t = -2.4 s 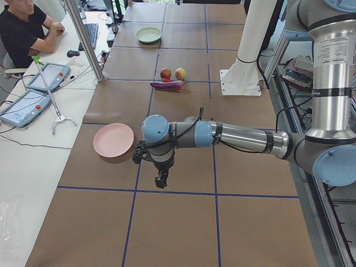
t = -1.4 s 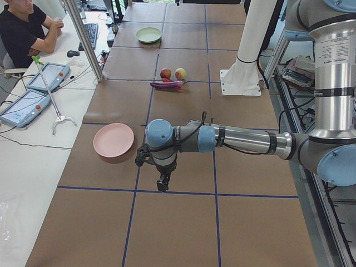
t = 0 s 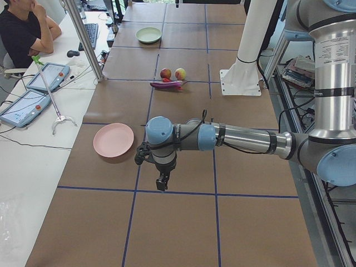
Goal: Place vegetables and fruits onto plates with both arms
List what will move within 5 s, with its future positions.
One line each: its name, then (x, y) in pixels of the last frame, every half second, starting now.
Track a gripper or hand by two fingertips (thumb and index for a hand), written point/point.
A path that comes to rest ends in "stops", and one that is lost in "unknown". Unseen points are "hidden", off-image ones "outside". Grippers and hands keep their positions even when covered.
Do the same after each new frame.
yellow-red peach: (180, 74) (180, 74) (180, 74) (180, 74) (180, 74) (180, 74) (180, 70) (179, 66) (173, 53) (163, 32) (153, 25)
hand on the left: (33, 7)/(35, 3) (35, 7)/(36, 2) (36, 7)/(37, 2) (40, 10)/(41, 5) (59, 37)/(64, 35) (69, 54)/(76, 54) stops
robot's left gripper: (165, 188)/(172, 169) (165, 187)/(172, 169) (165, 187)/(172, 168) (165, 187)/(172, 168) (164, 187)/(171, 168) (164, 187)/(171, 168) (163, 187)/(171, 168) (161, 186)/(169, 167) (157, 168)/(166, 152) (154, 138)/(161, 124) (158, 108)/(163, 96)
robot's right gripper: (178, 11)/(177, 7) (175, 18)/(175, 14) (168, 29)/(170, 26) (170, 50)/(174, 47) (176, 65)/(182, 61) (175, 71)/(183, 68) (175, 75)/(183, 72) (176, 75)/(183, 72) (176, 53)/(181, 49) (162, 34)/(165, 29) (151, 30)/(153, 25)

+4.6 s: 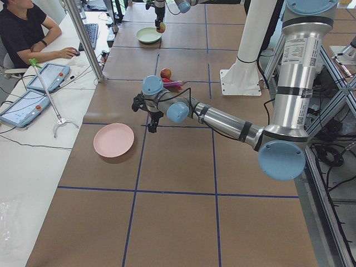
yellow-red peach: (161, 27) (153, 26) (152, 27) stops
purple eggplant: (167, 85) hidden hidden (167, 85) (167, 85) (155, 84) (140, 91) (120, 121) (114, 136) (111, 146) (111, 146)
hand on the left: (71, 56)/(78, 54) (71, 56)/(78, 54) (71, 56)/(78, 54) (71, 56)/(78, 54) (71, 56)/(78, 54) (71, 56)/(78, 54) (71, 56)/(78, 54) (71, 56)/(78, 54) (71, 56)/(78, 54) (69, 54)/(76, 53) (52, 39)/(57, 36)
robot's left gripper: (154, 131)/(161, 117) (160, 104)/(164, 92) (166, 90)/(169, 80) (172, 88)/(175, 79) (173, 88)/(174, 83) (165, 81)/(166, 78) (146, 90)/(146, 87) (127, 122)/(128, 118) (121, 146)/(122, 142) (118, 148)/(118, 137) (116, 143)/(116, 131)
robot's right gripper: (159, 32)/(162, 27) (150, 31)/(153, 26) (150, 32)/(153, 26) (149, 32)/(152, 25) (149, 32)/(152, 25) (148, 31)/(151, 25) (151, 34)/(155, 30) (158, 50)/(164, 47) (161, 56)/(168, 54) (161, 64)/(169, 62) (165, 69)/(173, 65)

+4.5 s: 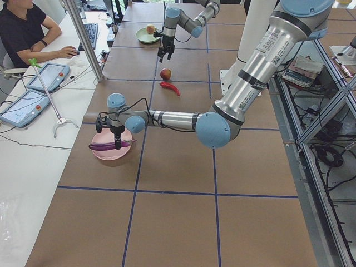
red pomegranate: (166, 74) (166, 74) (166, 74) (166, 74) (164, 71) (157, 58) (150, 46) (146, 35) stops
red chili pepper: (171, 87) (171, 87) (171, 87) (171, 87) (171, 87) (171, 87) (171, 87) (171, 87) (171, 87) (170, 87) (161, 88)
hand on the left: (71, 56)/(78, 54) (54, 41)/(59, 38) (37, 25)/(40, 21) (22, 12)/(23, 7) (20, 12)/(21, 8) (17, 13)/(18, 9) (14, 14)/(16, 9) (12, 15)/(14, 9) (14, 14)/(14, 8) (18, 15)/(17, 9) (29, 21)/(31, 19)
robot's left gripper: (118, 149)/(119, 138) (116, 143)/(116, 131) (116, 140)/(115, 127) (125, 121)/(124, 108) (139, 105)/(136, 92) (159, 94)/(157, 82) (169, 86)/(171, 74) (166, 87)/(172, 77) (168, 90)/(174, 82) (167, 90)/(173, 84) (166, 90)/(169, 87)
robot's right gripper: (161, 63)/(169, 61) (164, 68)/(172, 64) (166, 73)/(174, 68) (163, 76)/(171, 71) (162, 78)/(169, 74) (160, 75)/(167, 71) (149, 54)/(154, 49) (145, 40)/(149, 34) (144, 36)/(148, 30) stops

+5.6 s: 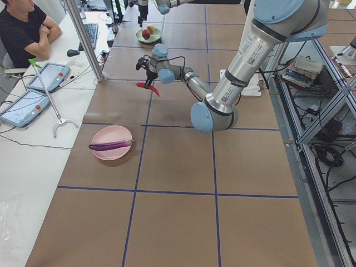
red chili pepper: (149, 88) (137, 105) (126, 121) (116, 136) stops
robot's left gripper: (147, 90)/(148, 87) (125, 114)/(125, 111) (115, 128)/(114, 125) (109, 135)/(108, 129) (113, 126)/(114, 114) (136, 124)/(138, 111) (146, 144)/(153, 129) (149, 169)/(159, 153) (160, 184)/(169, 166) (166, 186)/(174, 168) (166, 185)/(174, 167)
robot's right gripper: (142, 29)/(147, 23) (147, 24)/(151, 20) (150, 22)/(154, 18) (151, 22)/(155, 18) (154, 19)/(159, 15) (163, 12)/(166, 7) (175, 6)/(176, 2) (184, 4)/outside (190, 4)/(190, 0) (188, 3)/outside (186, 3)/outside

